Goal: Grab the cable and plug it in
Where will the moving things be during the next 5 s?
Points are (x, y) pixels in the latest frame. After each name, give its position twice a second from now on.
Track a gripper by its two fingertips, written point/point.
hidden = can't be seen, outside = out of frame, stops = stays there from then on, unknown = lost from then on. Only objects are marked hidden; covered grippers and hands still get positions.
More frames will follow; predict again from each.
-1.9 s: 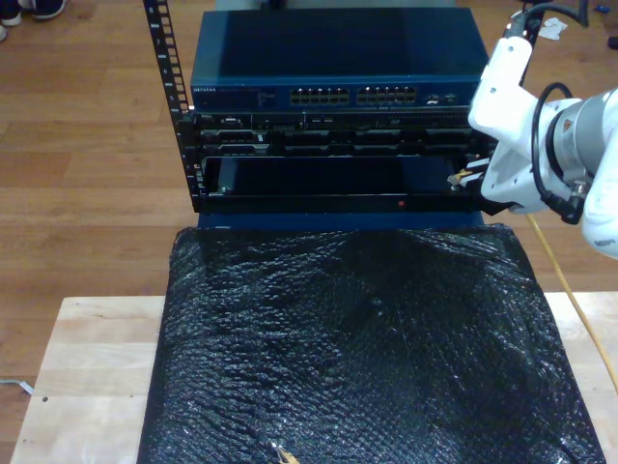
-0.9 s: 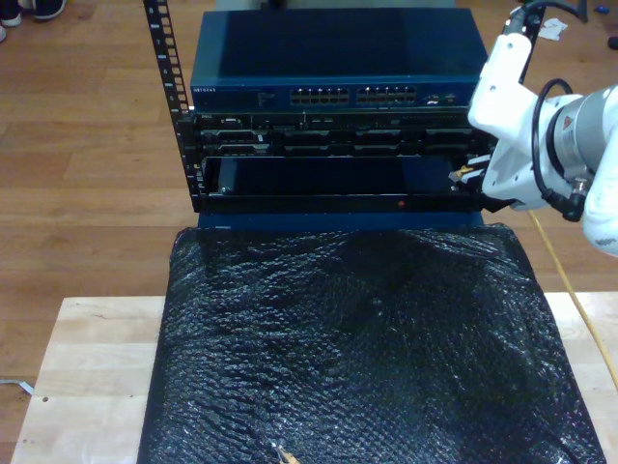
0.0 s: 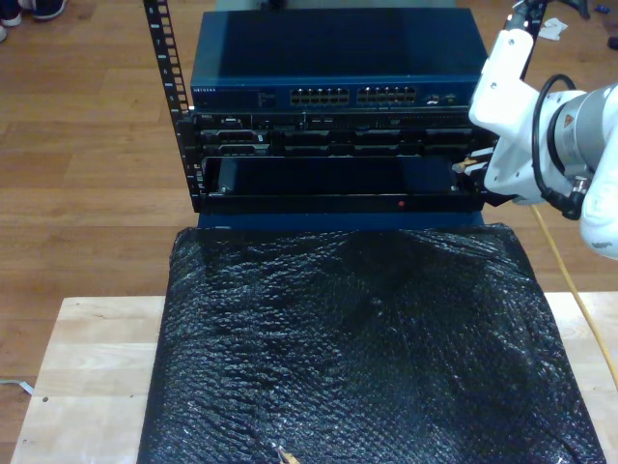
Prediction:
yellow ethernet cable: (579, 303) (581, 301) (584, 325) (587, 353) (583, 351) (572, 336) (579, 340) (597, 354) (608, 362) (602, 355) (593, 347)
robot's right gripper: (485, 172)/(488, 165) (493, 166)/(496, 158) (484, 169)/(487, 161) (451, 186)/(454, 178) (453, 186)/(455, 178) (432, 147)/(434, 140) (431, 135)/(433, 128) (446, 150)/(447, 142) (448, 154)/(448, 147) (436, 139)/(435, 132) (426, 120)/(426, 113)

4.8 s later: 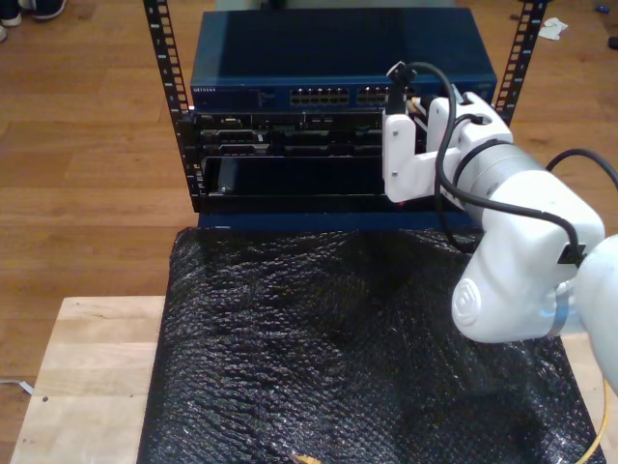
yellow ethernet cable: (595, 348) (589, 346) (591, 346) (589, 345) (584, 342) (579, 338) (577, 338) (574, 337) stops
robot's right gripper: (431, 114)/(431, 106) (430, 111)/(430, 104) (438, 111)/(439, 105) (440, 111)/(442, 105) (437, 110)/(439, 105) (441, 105)/(443, 100) (427, 116)/(428, 111) (420, 116)/(422, 111) (425, 118)/(427, 113) (434, 117)/(436, 111) (426, 114)/(427, 109)

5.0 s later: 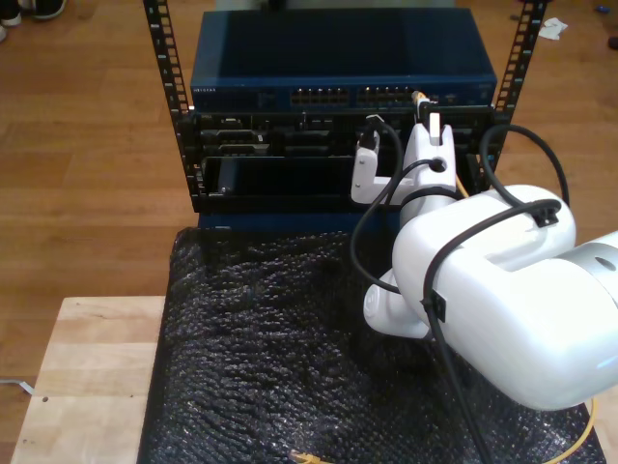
yellow ethernet cable: (572, 334) (570, 332) (567, 329) (565, 327) (565, 325) (565, 325) (563, 325) (563, 325) (561, 325) stops
robot's right gripper: (426, 114)/(427, 109) (424, 111)/(425, 105) (420, 110)/(421, 105) (419, 109)/(420, 104) (425, 110)/(426, 105) (423, 110)/(424, 105) (421, 110)/(422, 105) (418, 111)/(419, 106) (415, 107)/(416, 102) stops

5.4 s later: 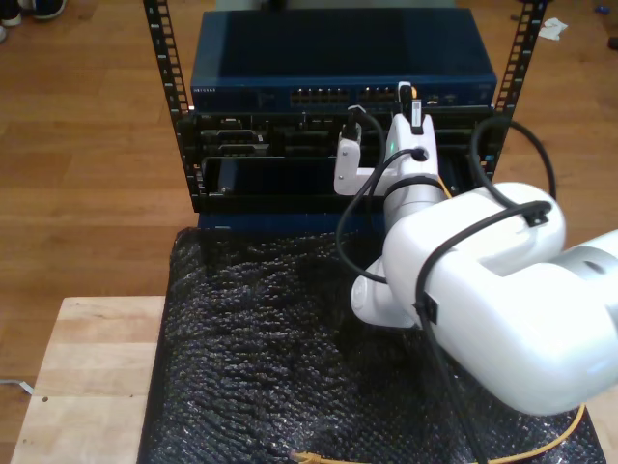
robot's right gripper: (403, 112)/(407, 94) (402, 106)/(408, 72) (401, 122)/(407, 73) (461, 111)/(462, 54) (505, 136)/(496, 76) (604, 175)/(581, 118) outside outside outside outside outside

